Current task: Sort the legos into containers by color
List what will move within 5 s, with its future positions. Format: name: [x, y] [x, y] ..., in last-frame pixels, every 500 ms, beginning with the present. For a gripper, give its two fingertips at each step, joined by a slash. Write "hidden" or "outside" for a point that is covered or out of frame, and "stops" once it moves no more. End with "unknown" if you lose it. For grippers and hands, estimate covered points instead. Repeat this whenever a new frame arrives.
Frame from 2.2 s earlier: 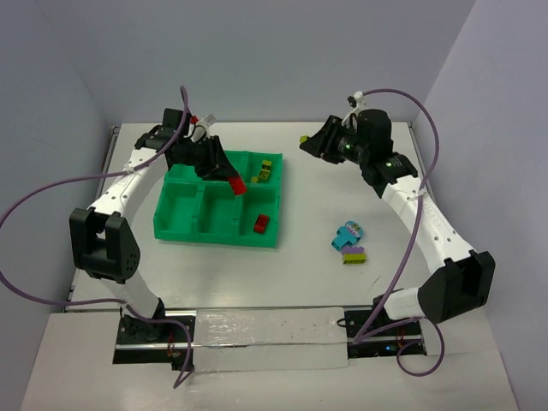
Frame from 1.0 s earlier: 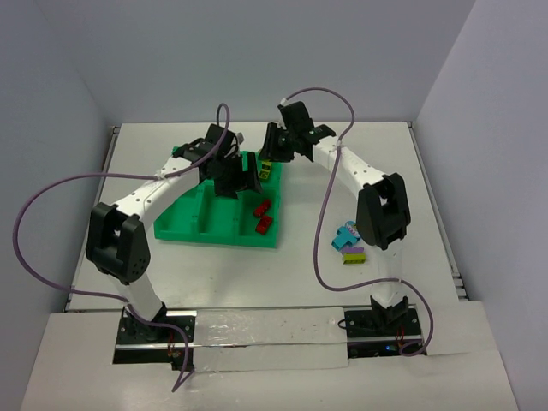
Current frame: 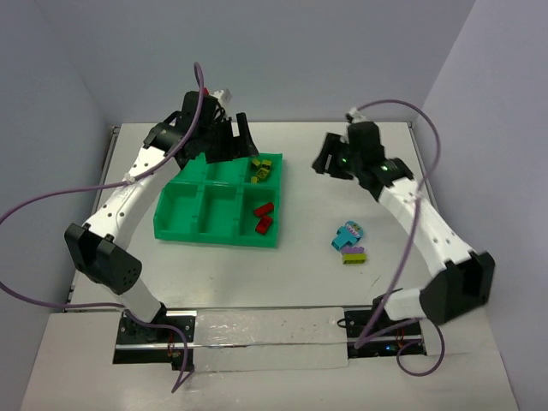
long teal brick: [346, 237] [346, 237] [346, 237] [345, 235] [344, 230] [343, 227] [343, 225] [343, 225] [343, 225] [343, 225] [334, 226]
small teal brick: [341, 241] [341, 241] [341, 241] [340, 240] [338, 232] [337, 225] [337, 223] [337, 223] [337, 223] [337, 223] [328, 224]
small teal brick: [337, 245] [337, 245] [337, 245] [336, 243] [336, 240] hidden [331, 222] [331, 222] [331, 222] [331, 222] [322, 222]
robot's left gripper: [232, 158]/[257, 153] [238, 157]/[261, 153] [239, 165]/[262, 160] [239, 166]/[262, 161] [238, 166]/[261, 161] [236, 164]/[259, 159] [236, 164]/[260, 159] [237, 166]/[260, 162] [236, 166]/[259, 162] [263, 177]/[286, 176] [259, 180]/[282, 179]
robot's right gripper: [313, 166]/[329, 170] [349, 231]/[365, 240] [340, 240]/[355, 249] [335, 234]/[348, 242] [326, 228]/[337, 232] [316, 223]/[331, 224] [345, 206]/[364, 214] [312, 218]/[331, 225] [324, 205]/[344, 207] [338, 204]/[359, 207] [339, 214]/[359, 225]

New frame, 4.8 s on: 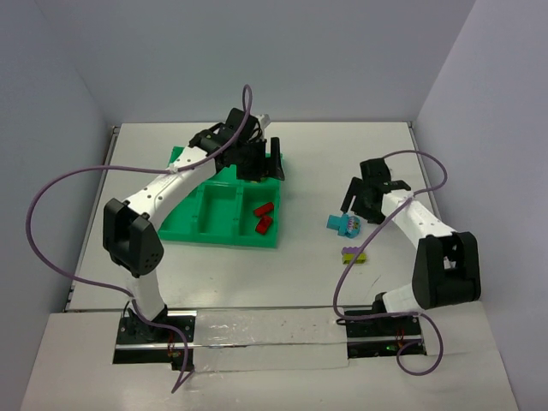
rounded teal brick with flower face: [354, 226] [331, 230] [321, 231] [320, 233] [317, 236] [315, 239] [315, 239] [316, 239] [317, 207] [310, 196] [305, 198]
long teal brick: [343, 225] [321, 228] [311, 229] [311, 229] [312, 229] [314, 229] [314, 229] [315, 229] [319, 198] [314, 187] [309, 190]
small teal brick: [337, 223] [314, 225] [304, 226] [305, 225] [308, 223] [312, 223] [312, 223] [314, 223] [321, 191] [316, 179] [311, 182]
small teal brick: [331, 222] [309, 224] [299, 225] [301, 223] [305, 218] [312, 218] [311, 218] [313, 218] [322, 187] [318, 175] [313, 178]
robot's left gripper: [261, 179]/[284, 178] [259, 180]/[282, 179] [255, 178]/[279, 178] [243, 169]/[267, 166] [243, 169]/[267, 166] [243, 172]/[266, 169] [242, 172]/[266, 169] [240, 173]/[264, 170] [265, 190]/[284, 184] [286, 196]/[302, 189] [290, 189]/[306, 183]
robot's right gripper: [346, 212]/[367, 220] [319, 214]/[338, 224] [315, 205]/[337, 206] [302, 228]/[321, 215] [310, 209]/[330, 202] [303, 214]/[324, 208] [303, 219]/[318, 217] [307, 218]/[316, 217] [323, 180]/[332, 184] [314, 169]/[322, 174] [307, 172]/[315, 177]

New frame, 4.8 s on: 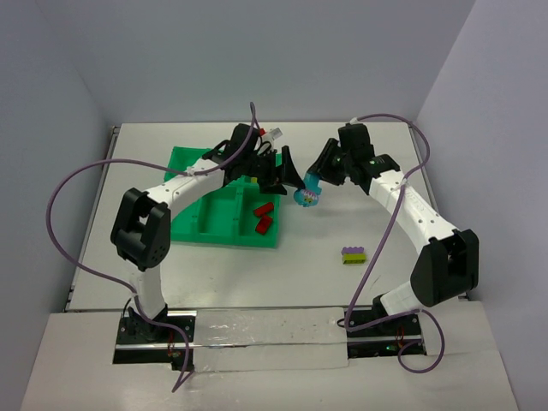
rounded teal brick with flower face: [306, 198] [304, 199] [302, 200] [299, 204] [296, 207] [299, 207] [291, 188] [267, 154] [263, 158] [265, 155] [268, 151]
long teal brick: [310, 189] [308, 191] [307, 192] [304, 196] [301, 199] [304, 200] [295, 181] [268, 144] [265, 148] [268, 145] [271, 140]
small teal brick: [312, 182] [310, 183] [308, 184] [308, 174] [318, 170] [334, 179] [342, 197] [330, 216] [322, 219] stops
small teal brick: [313, 177] [311, 178] [310, 179] [311, 170] [320, 166] [337, 174] [345, 192] [332, 212] [325, 214] stops
robot's left gripper: [287, 192]/[304, 186] [294, 190]/[306, 186] [300, 189]/[306, 187] [298, 194]/[303, 192] [294, 197]/[300, 196] [305, 196]/[311, 194] [293, 182]/[300, 181] [259, 145]/[265, 141] [256, 148]/[262, 144] [262, 145]/[266, 141] [264, 140]/[267, 136]
robot's right gripper: [310, 171]/[318, 176] [306, 173]/[314, 177] [305, 173]/[313, 178] [308, 165]/[316, 170] [312, 158]/[320, 163] [346, 164]/[355, 170] [343, 187]/[352, 191] [328, 210]/[337, 213] [319, 194]/[337, 200] [282, 157]/[294, 158] [268, 159]/[276, 160]

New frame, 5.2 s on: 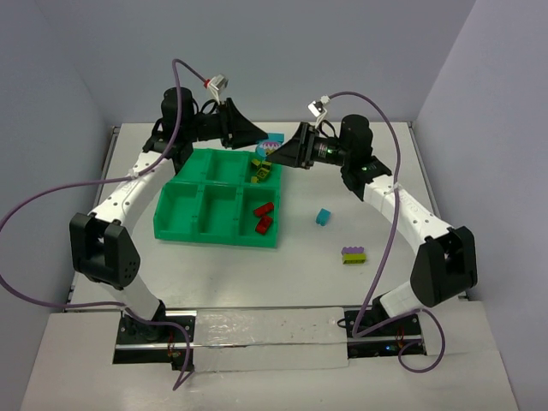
rounded teal brick with flower face: [269, 149] [265, 148] [265, 149] [262, 158] [282, 167] [297, 175] [300, 177] [301, 177] [299, 176] [286, 169] [273, 162]
long teal brick: [272, 139] [270, 138] [271, 139] [270, 139] [240, 144] [218, 153] [219, 156] [220, 157] [222, 157] [230, 158] [236, 158]
robot's left gripper: [265, 138]/[267, 134] [262, 137]/[264, 133] [263, 137]/[265, 134] [262, 137]/[264, 134] [242, 134]/[246, 129] [211, 152]/[218, 148] [214, 158]/[221, 154] [215, 157]/[223, 154] [216, 157]/[224, 154] [212, 157]/[230, 149] [195, 132]/[215, 123]
robot's right gripper: [266, 158]/[273, 159] [263, 155]/[266, 157] [261, 154]/[263, 156] [259, 160]/[261, 161] [272, 177]/[278, 178] [296, 178]/[304, 178] [298, 180]/[306, 180] [298, 181]/[307, 181] [299, 181]/[307, 181] [299, 181]/[307, 181] [269, 164]/[278, 164]

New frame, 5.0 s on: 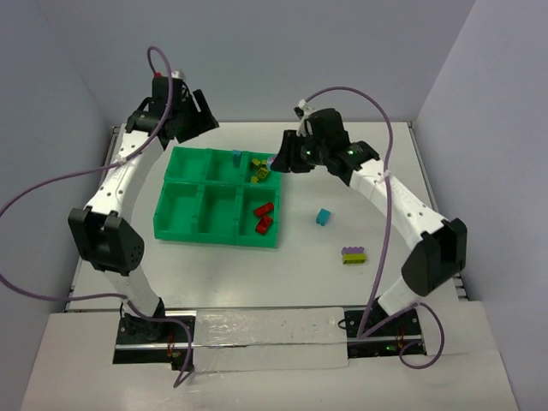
rounded teal brick with flower face: [275, 164] [244, 145] [229, 155] [223, 171] stops
small teal brick: [322, 219] [322, 219] [322, 219] [322, 219] [322, 219] [322, 219] [322, 219] [316, 219] [305, 212] [291, 191] [283, 178]
small teal brick: [325, 214] [325, 214] [325, 214] [325, 214] [325, 214] [325, 214] [325, 214] [318, 214] [307, 208] [293, 189] [287, 179]
robot's left gripper: [197, 133]/[217, 124] [172, 123]/[196, 111] [173, 132]/[197, 120] [174, 133]/[198, 121] [179, 133]/[202, 121] [183, 134]/[206, 123] [185, 135]/[207, 124] [185, 135]/[207, 124] [185, 135]/[207, 124] [230, 146]/[250, 139] [262, 167]/[277, 161]
robot's right gripper: [272, 166]/[281, 166] [240, 150]/[249, 151] [223, 154]/[236, 157] [230, 155]/[247, 157] [322, 193]/[339, 198] [325, 219]/[343, 227] [318, 213]/[332, 220] [308, 212]/[321, 216] [308, 211]/[317, 214] [286, 180]/[294, 181] [280, 178]/[288, 177]

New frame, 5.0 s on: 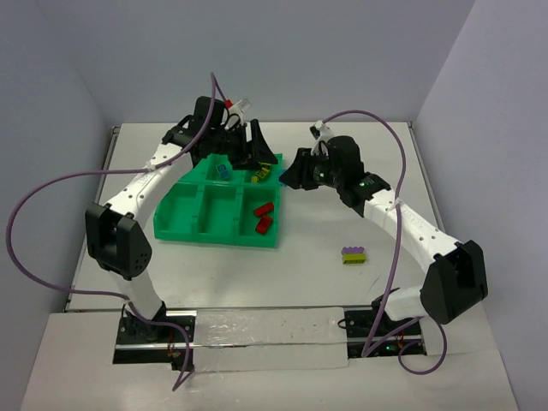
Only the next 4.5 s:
small teal brick: [283, 178] [281, 180] [279, 179] [273, 174] [269, 171] [267, 169] [266, 168] [265, 168] [264, 165] [260, 156]
small teal brick: [287, 179] [284, 182] [284, 181] [278, 176] [274, 173] [272, 172] [270, 171] [269, 172] [269, 175] [272, 180]
robot's left gripper: [262, 167]/[277, 161] [274, 178]/[288, 172] [280, 176]/[286, 174] [273, 170]/[279, 167] [270, 167]/[276, 164] [269, 165]/[276, 162] [268, 164]/[274, 161] [267, 165]/[274, 161] [267, 164]/[273, 161] [263, 158]/[269, 154]
robot's right gripper: [280, 178]/[288, 177] [279, 180]/[286, 178] [279, 180]/[286, 179] [279, 177]/[293, 175] [276, 174]/[291, 171] [269, 175]/[281, 173] [268, 174]/[276, 172] [264, 175]/[274, 173] [264, 176]/[272, 175] [268, 181]/[276, 179]

